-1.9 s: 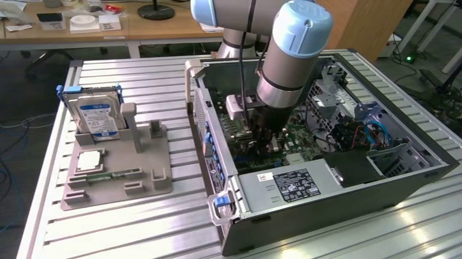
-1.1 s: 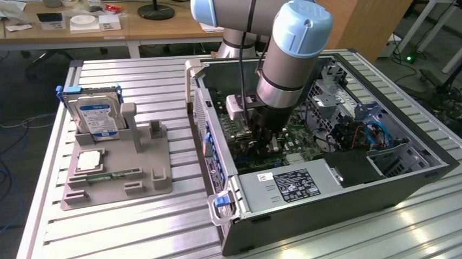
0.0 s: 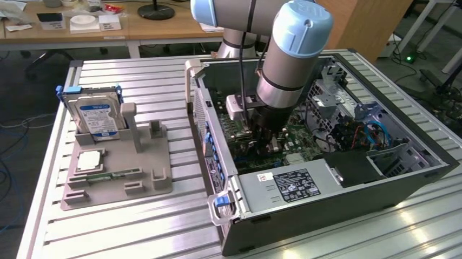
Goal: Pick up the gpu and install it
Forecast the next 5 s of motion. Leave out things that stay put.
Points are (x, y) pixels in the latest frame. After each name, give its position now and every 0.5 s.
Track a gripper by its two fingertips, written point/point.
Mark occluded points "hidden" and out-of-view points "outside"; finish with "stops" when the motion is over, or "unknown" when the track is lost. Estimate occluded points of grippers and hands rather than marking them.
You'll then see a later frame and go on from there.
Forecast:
gripper: (254, 149)/(256, 156) (254, 149)/(256, 156) (254, 149)/(256, 156) (254, 149)/(256, 156) (254, 150)/(256, 156) (253, 150)/(256, 156) (253, 150)/(256, 157) (253, 147)/(257, 156) (255, 141)/(259, 150) (257, 136)/(260, 145) (257, 136)/(260, 144)

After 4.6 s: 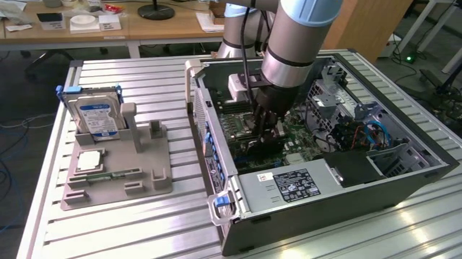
gripper: (257, 136)/(260, 145) (257, 137)/(260, 144) (258, 140)/(258, 140) (258, 140)/(258, 140) (258, 140)/(258, 140) (258, 140)/(258, 140) (257, 140)/(257, 141) (257, 139)/(257, 139) (257, 138)/(257, 138) (253, 139)/(253, 139) (249, 139)/(249, 139)

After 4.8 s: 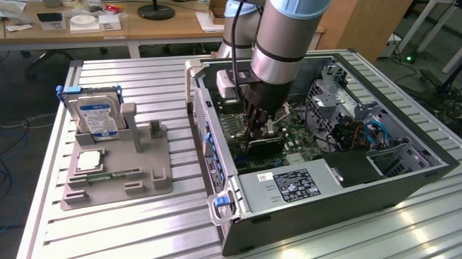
gripper: (250, 139)/(250, 139) (249, 138)/(249, 138) (249, 137)/(249, 137) (248, 137)/(248, 137) (242, 138)/(242, 138) (241, 137)/(241, 137) (235, 138)/(235, 138) (229, 138)/(229, 138) stops

